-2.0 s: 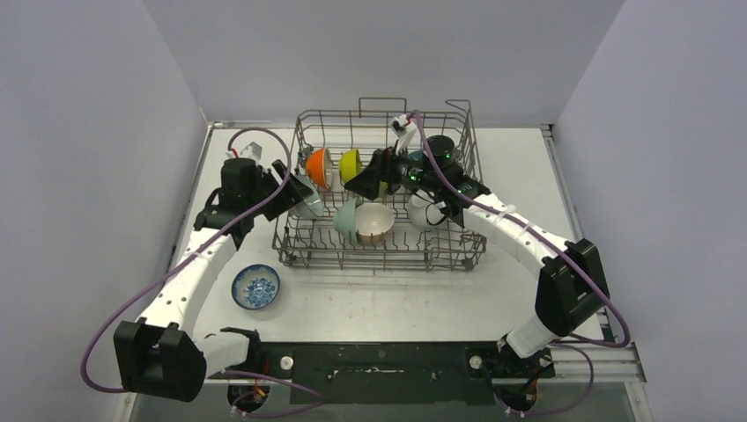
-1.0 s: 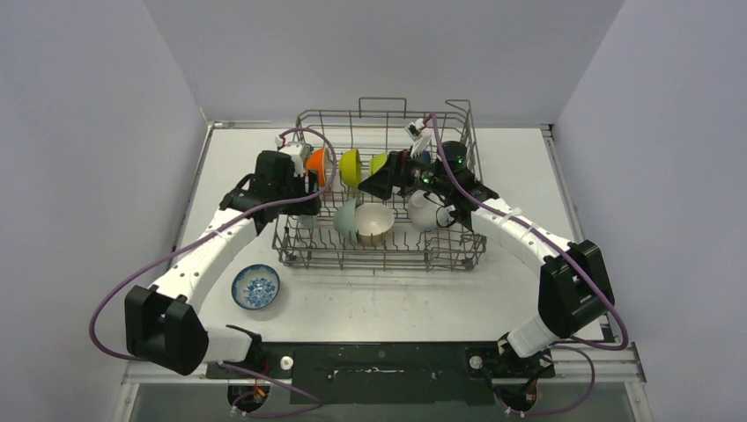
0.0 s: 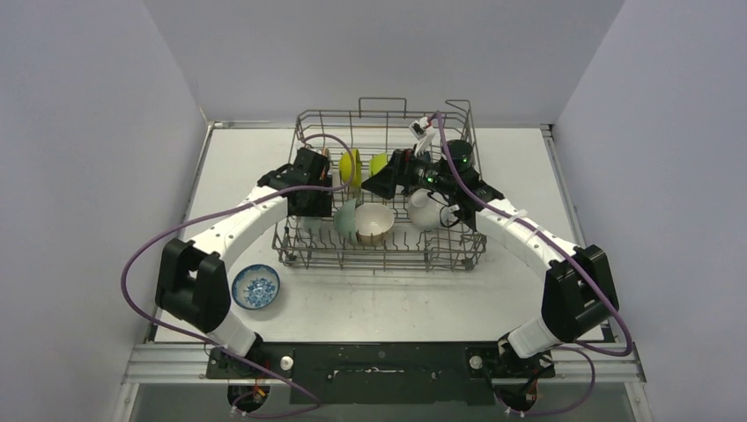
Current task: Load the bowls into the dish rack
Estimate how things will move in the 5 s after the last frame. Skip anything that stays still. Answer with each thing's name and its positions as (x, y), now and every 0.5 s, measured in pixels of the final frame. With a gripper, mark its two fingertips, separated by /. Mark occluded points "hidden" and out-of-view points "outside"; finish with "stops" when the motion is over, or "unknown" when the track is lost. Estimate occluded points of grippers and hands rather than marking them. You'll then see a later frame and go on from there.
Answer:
pale green bowl: (314, 215) (319, 216) (317, 216) (317, 216) (318, 215) (319, 215) (318, 209) (316, 200) (318, 192) (321, 185) (330, 187)
robot's left gripper: (299, 212)/(323, 213) (304, 218)/(327, 219) (303, 219)/(327, 218) (296, 212)/(329, 211) (295, 213)/(319, 208) (303, 218)/(310, 216) (297, 212)/(300, 212) (292, 191)/(294, 191) (297, 180)/(300, 180) (299, 182)/(302, 182) (304, 184)/(329, 184)
robot's right gripper: (363, 184)/(380, 176) (363, 186)/(381, 178) (363, 187)/(381, 179) (363, 188)/(381, 180) (364, 190)/(382, 182) (364, 191)/(383, 184) (367, 193)/(389, 186) (353, 203)/(374, 195) (337, 204)/(354, 198) (334, 197)/(351, 192) (341, 194)/(343, 194)

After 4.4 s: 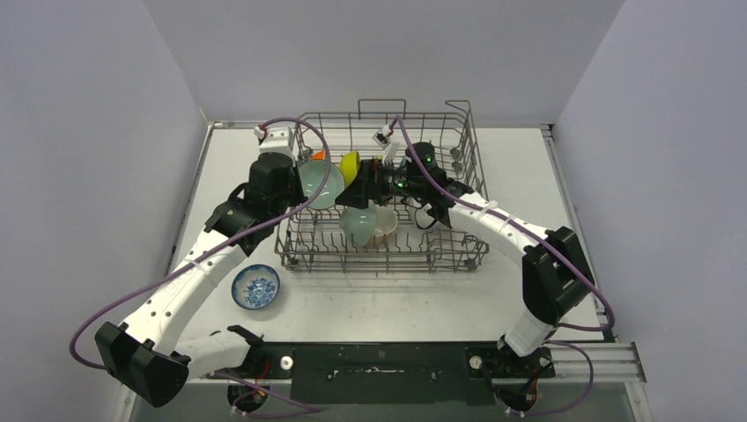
pale green bowl: (320, 184) (329, 187) (338, 189) (348, 191) (331, 194) (313, 196) (290, 198) (271, 199) (269, 206) stops
pale green bowl: (358, 224) (358, 224) (358, 224) (358, 224) (358, 224) (358, 224) (358, 224) (358, 224) (358, 224) (355, 232) (353, 239)
cream bowl: (378, 223) (378, 223) (378, 223) (378, 223) (378, 223) (378, 223) (378, 223) (378, 223) (378, 223) (377, 231) (375, 238)
orange bowl: (319, 169) (319, 169) (319, 169) (319, 169) (319, 169) (319, 169) (319, 169) (319, 169) (319, 170) (315, 178) (311, 185)
robot's left gripper: (297, 182)/(300, 182) (308, 186)/(323, 186) (323, 204)/(352, 198) (343, 205)/(354, 197) (340, 202)/(351, 195) (317, 206)/(331, 198) (275, 205)/(295, 197) (252, 206)/(274, 198) (253, 213)/(275, 205) (253, 214)/(275, 206) (261, 216)/(268, 214)
robot's right gripper: (335, 200)/(353, 195) (341, 192)/(343, 191) (354, 187)/(356, 186) (350, 187)/(352, 186) (347, 191)/(349, 190) (339, 188)/(353, 180) (338, 190)/(357, 181) (318, 198)/(333, 187) (324, 203)/(330, 198) (321, 206)/(326, 202) (321, 220)/(325, 216)

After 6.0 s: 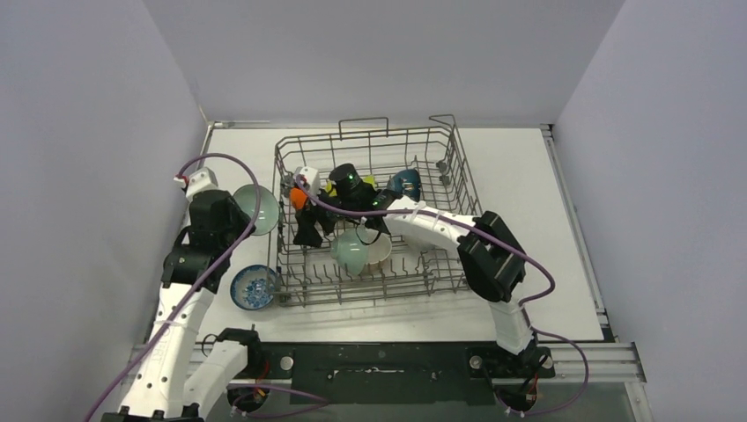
pale green bowl: (256, 210) (254, 210) (253, 210) (253, 213) (251, 215) (251, 213) (253, 209) (254, 207) (268, 203) (294, 196) (322, 196)
wire dish rack: (377, 215) (377, 215) (377, 215) (377, 218) (378, 227) (380, 235) (386, 235) stops
pale green bowl: (349, 251) (349, 251) (349, 251) (351, 255) (353, 268) (353, 277) (358, 275) stops
cream bowl: (372, 248) (372, 248) (372, 248) (375, 252) (377, 264) (377, 274) (381, 274) stops
white bowl: (420, 230) (420, 230) (420, 230) (423, 231) (427, 239) (429, 251) (434, 255) stops
orange bowl: (302, 198) (303, 196) (304, 194) (306, 197) (307, 206) (308, 212) (314, 213) stops
yellow-green bowl: (338, 196) (338, 196) (338, 196) (338, 198) (339, 205) (343, 212) (348, 213) stops
lime green bowl: (366, 194) (366, 194) (366, 194) (367, 196) (370, 205) (373, 214) (378, 216) stops
dark blue patterned bowl: (404, 188) (404, 188) (404, 188) (405, 191) (407, 201) (411, 210) (418, 213) stops
robot's left gripper: (239, 220)/(246, 217) (238, 222)/(244, 217) (245, 225)/(250, 220) (242, 229)/(248, 224) (240, 231)/(245, 226) (242, 230)/(248, 225) (243, 224)/(248, 219) (244, 221)/(250, 217) (244, 215)/(250, 211) (280, 202)/(286, 200) (310, 198)/(317, 197)
robot's right gripper: (295, 240)/(304, 219) (280, 232)/(289, 214) (275, 238)/(282, 224) (276, 236)/(277, 233) (279, 253)/(281, 248) (280, 251)/(283, 244) (285, 247)/(289, 240) (286, 246)/(297, 229) (294, 224)/(316, 199) (321, 189)/(341, 175) (327, 189)/(346, 177)

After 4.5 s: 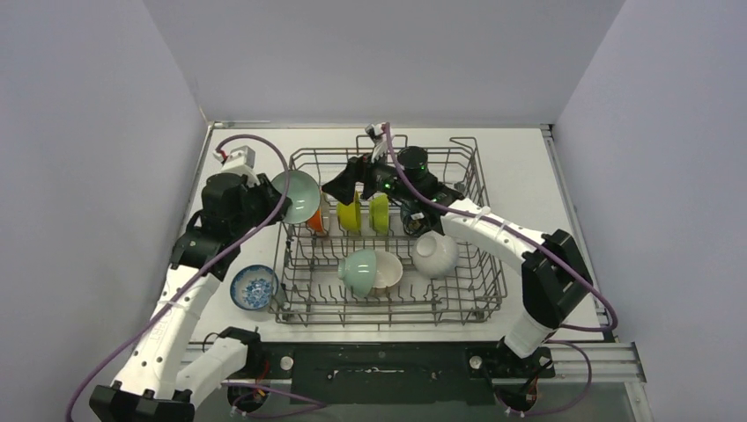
pale green bowl: (295, 196) (323, 195) (339, 194) (367, 191) (404, 180) (404, 174) (399, 175) (393, 174) (386, 172) (412, 174) (441, 176)
robot's left gripper: (282, 201)/(288, 200) (310, 197)/(317, 197) (319, 194)/(326, 194) (316, 184)/(346, 184) (345, 185)/(364, 178) (383, 191)/(391, 173) (395, 177)/(397, 162) (404, 167)/(404, 165) (382, 160)/(382, 158) (401, 164)/(401, 162) (446, 169)/(446, 168)
robot's right gripper: (322, 188)/(342, 174) (328, 190)/(347, 178) (341, 189)/(344, 188) (381, 190)/(386, 187) (427, 174)/(432, 173) (426, 172)/(432, 172) (412, 180)/(418, 179) (413, 182)/(425, 181) (391, 189)/(431, 180) (416, 167)/(451, 156) (432, 165)/(463, 155)

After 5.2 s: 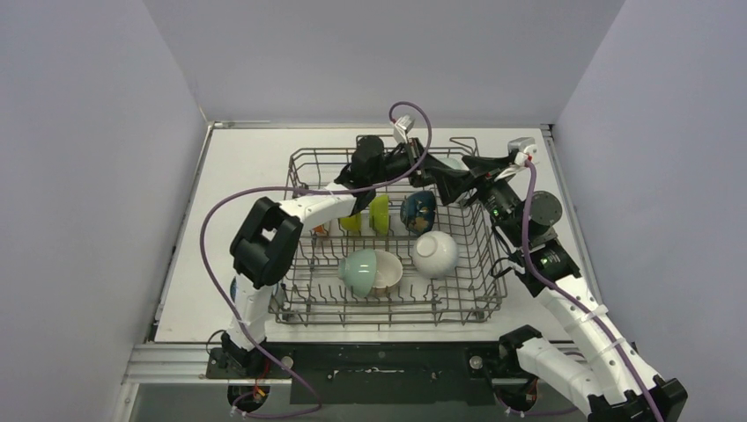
pale green bowl: (451, 177) (456, 196) (455, 201) (453, 205) (453, 205) (453, 204) (453, 204) (453, 204) (453, 203) (453, 203) (451, 197)
robot's left gripper: (456, 173)/(456, 172) (462, 189)/(462, 188) (458, 191)/(459, 190) (453, 191)/(455, 188) (446, 189)/(455, 182) (447, 178)/(457, 184) (460, 186)/(467, 202) (465, 196)/(470, 211) (469, 212)/(471, 220) (467, 215)/(468, 218) (466, 209)/(467, 210)
robot's right gripper: (433, 167)/(464, 156) (432, 170)/(462, 159) (432, 171)/(462, 160) (432, 171)/(462, 160) (433, 169)/(463, 158) (435, 168)/(466, 158) (441, 166)/(473, 155) (445, 166)/(478, 156) (448, 166)/(481, 156) stops

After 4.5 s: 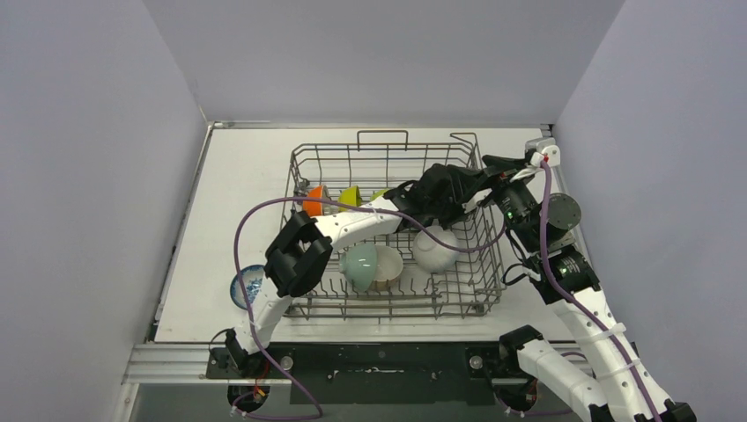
pale green bowl: (453, 203) (451, 196) (449, 190) (443, 167) (444, 177) (448, 183) stops
robot's left gripper: (467, 215)/(468, 218) (465, 208)/(467, 210) (460, 185)/(462, 186) (447, 146)/(448, 146) (452, 158)/(453, 158) (460, 174)/(461, 173) (442, 168)/(443, 167) (419, 176)/(431, 172) (402, 135)/(426, 140) (335, 161)/(366, 173) (321, 210)/(349, 216)
robot's right gripper: (450, 164)/(484, 155) (450, 164)/(484, 155) (450, 164)/(484, 155) (449, 162)/(483, 153) (449, 162)/(483, 153) (449, 162)/(483, 153) (448, 162)/(482, 153) (448, 162)/(482, 154) (445, 163)/(478, 155) (430, 195)/(461, 189) (400, 243)/(434, 225)

